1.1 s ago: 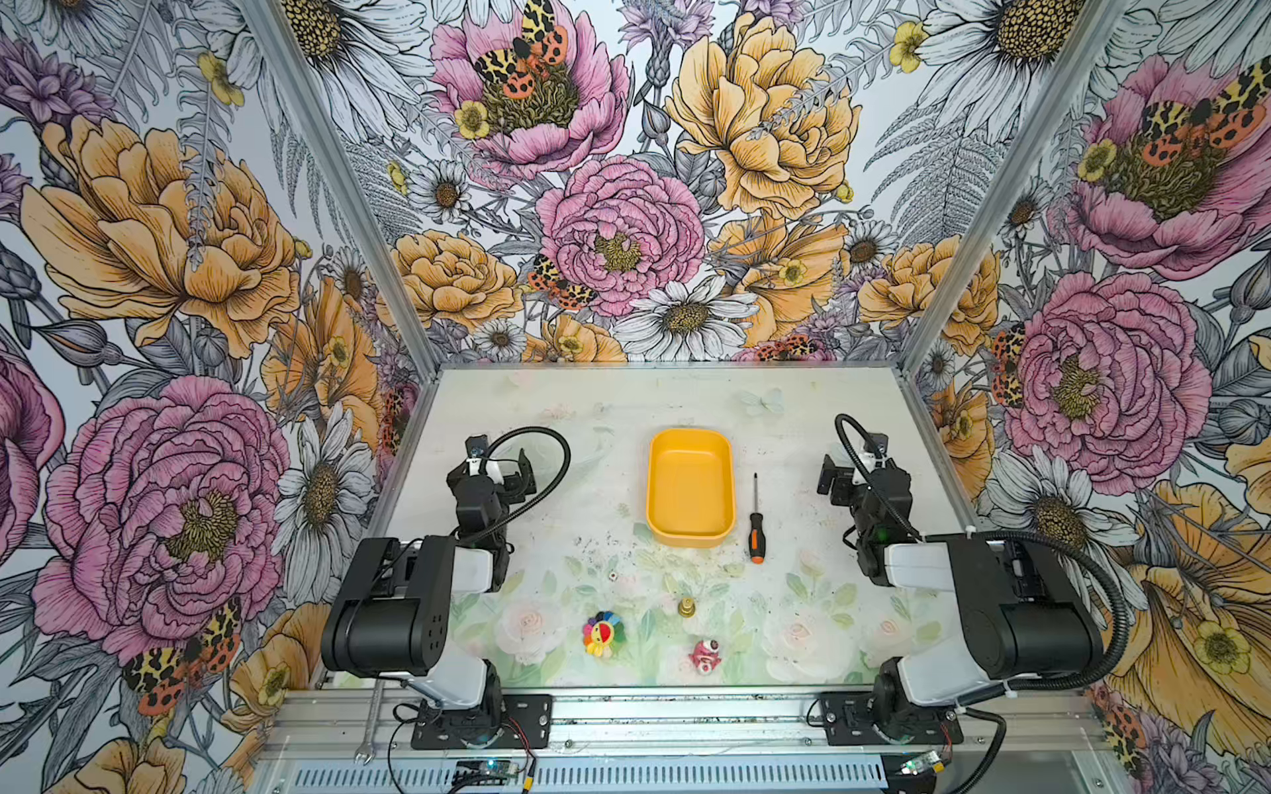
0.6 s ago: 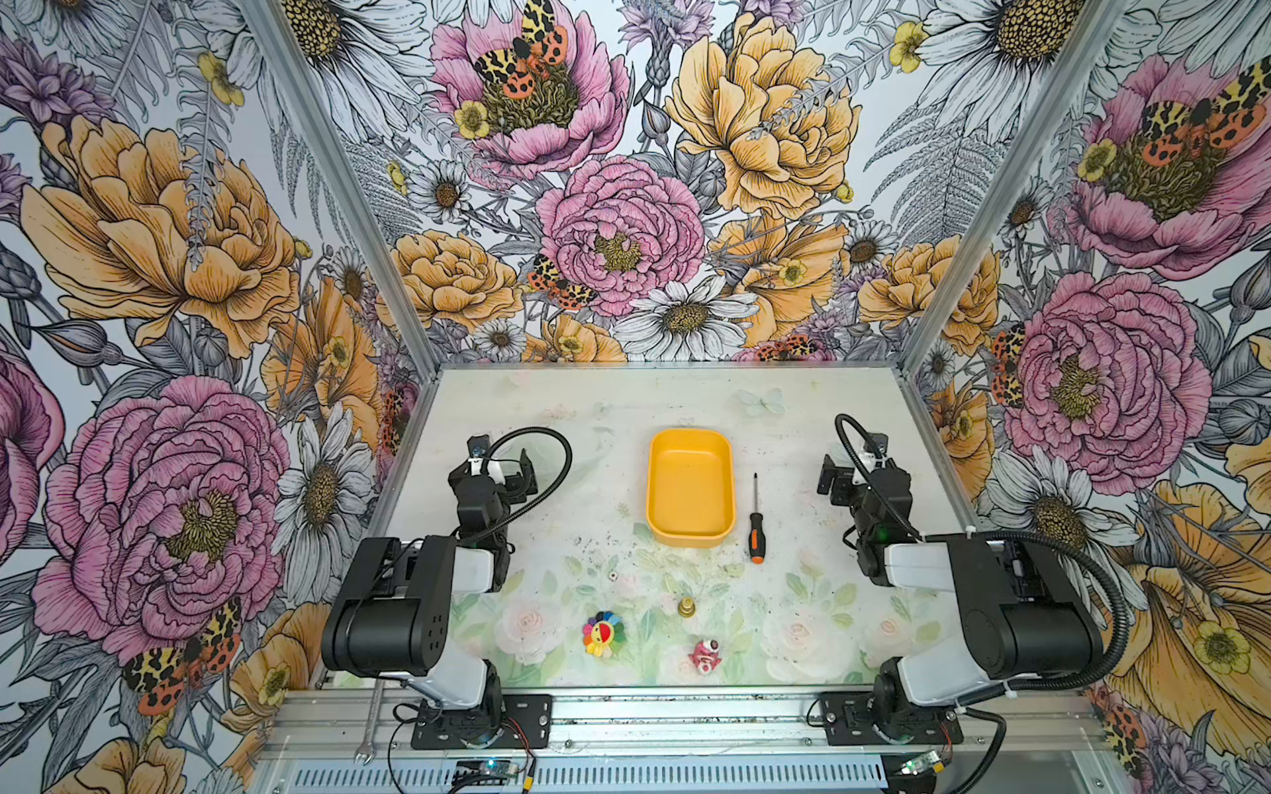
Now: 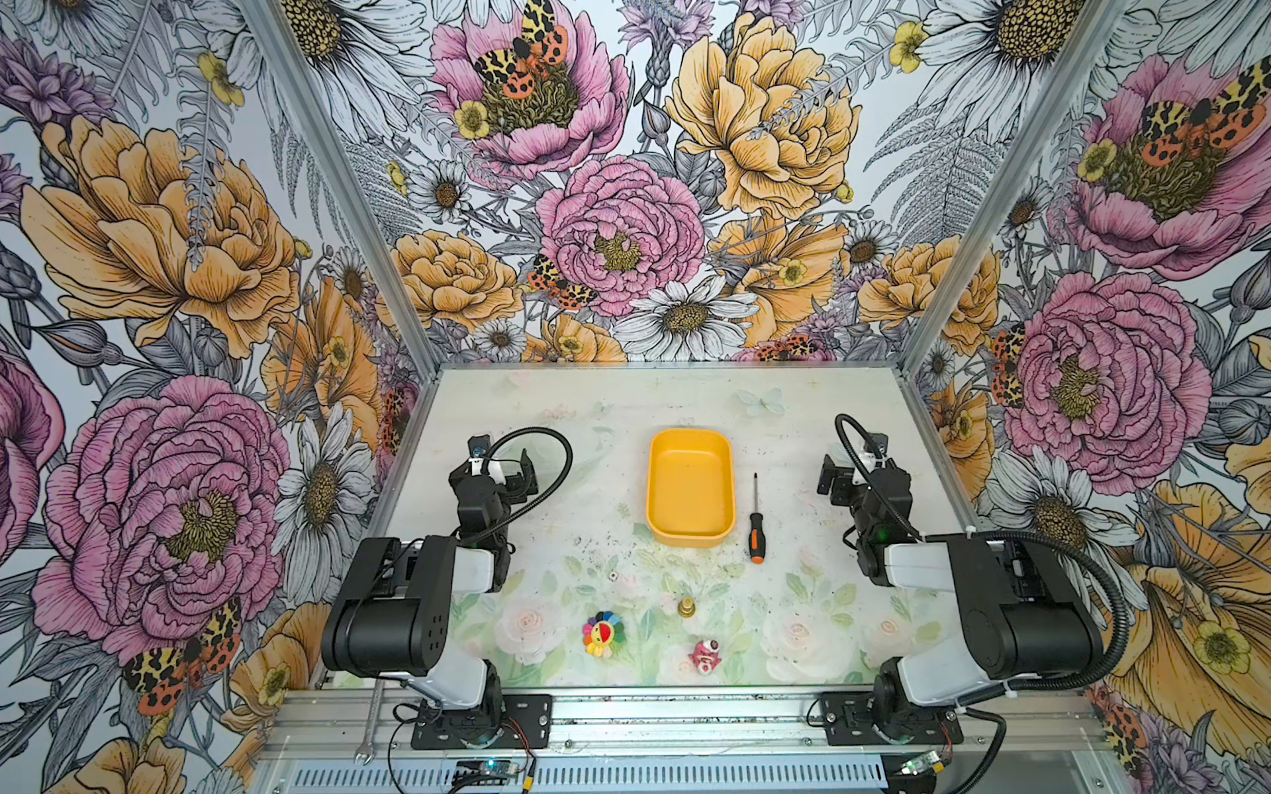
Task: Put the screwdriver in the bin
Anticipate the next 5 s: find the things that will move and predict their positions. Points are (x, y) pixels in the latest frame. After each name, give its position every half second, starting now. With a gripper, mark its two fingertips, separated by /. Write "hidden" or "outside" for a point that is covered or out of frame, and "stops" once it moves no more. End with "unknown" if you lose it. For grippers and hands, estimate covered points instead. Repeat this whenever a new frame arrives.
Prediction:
black and orange screwdriver: (757, 524) (757, 524) (757, 524) (757, 524) (757, 524) (757, 524) (756, 521) (761, 488) (736, 448) (697, 464) (698, 479)
left gripper: (473, 455)/(524, 451) (487, 441)/(540, 439) (514, 446)/(564, 444) (544, 474)/(586, 472) (550, 480)/(588, 478) (552, 482)/(590, 480) (552, 483)/(590, 481) (556, 485)/(594, 484) stops
right gripper: (826, 455)/(876, 457) (836, 449)/(888, 451) (823, 447)/(871, 456) (761, 510)/(794, 510) (743, 530)/(776, 522) (749, 536)/(773, 532) (751, 533)/(766, 531) (755, 502)/(771, 500) (729, 464)/(746, 462) (690, 476)/(706, 474) (688, 491)/(703, 489)

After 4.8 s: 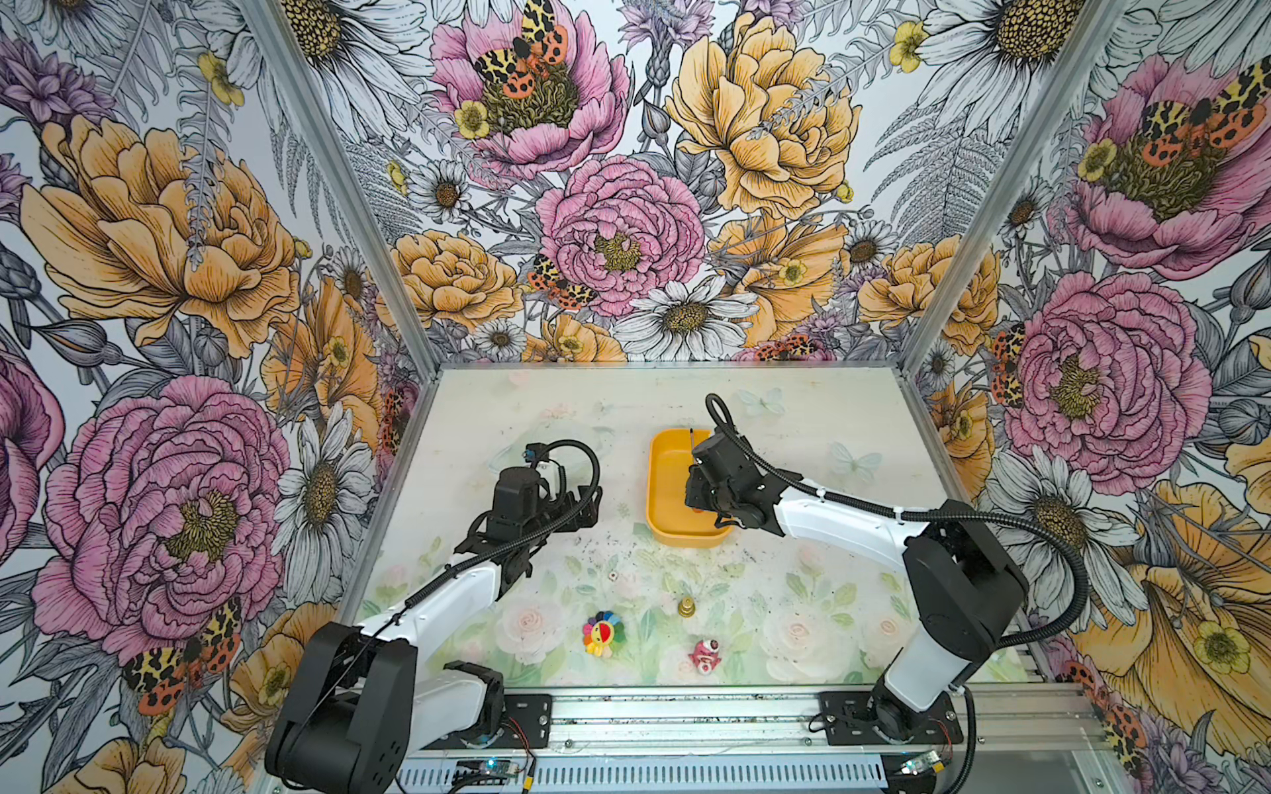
black and orange screwdriver: (697, 474) (699, 486) hidden hidden (713, 494) stops
left gripper: (562, 486)/(600, 486) (562, 486)/(600, 486) (566, 490)/(604, 490) (566, 490)/(604, 490) (566, 490)/(604, 490) (566, 490)/(604, 490) (536, 465)/(577, 464) (495, 460)/(542, 457) (480, 466)/(529, 462) (479, 458)/(530, 454) (479, 455)/(530, 451)
right gripper: (689, 486)/(705, 484) (685, 498)/(701, 496) (685, 504)/(701, 502) (685, 504)/(703, 502) (682, 498)/(713, 496) (705, 466)/(741, 466) (812, 466)/(851, 466) (841, 484)/(886, 484) (836, 474)/(883, 476) (829, 462)/(877, 464) (825, 457)/(874, 459)

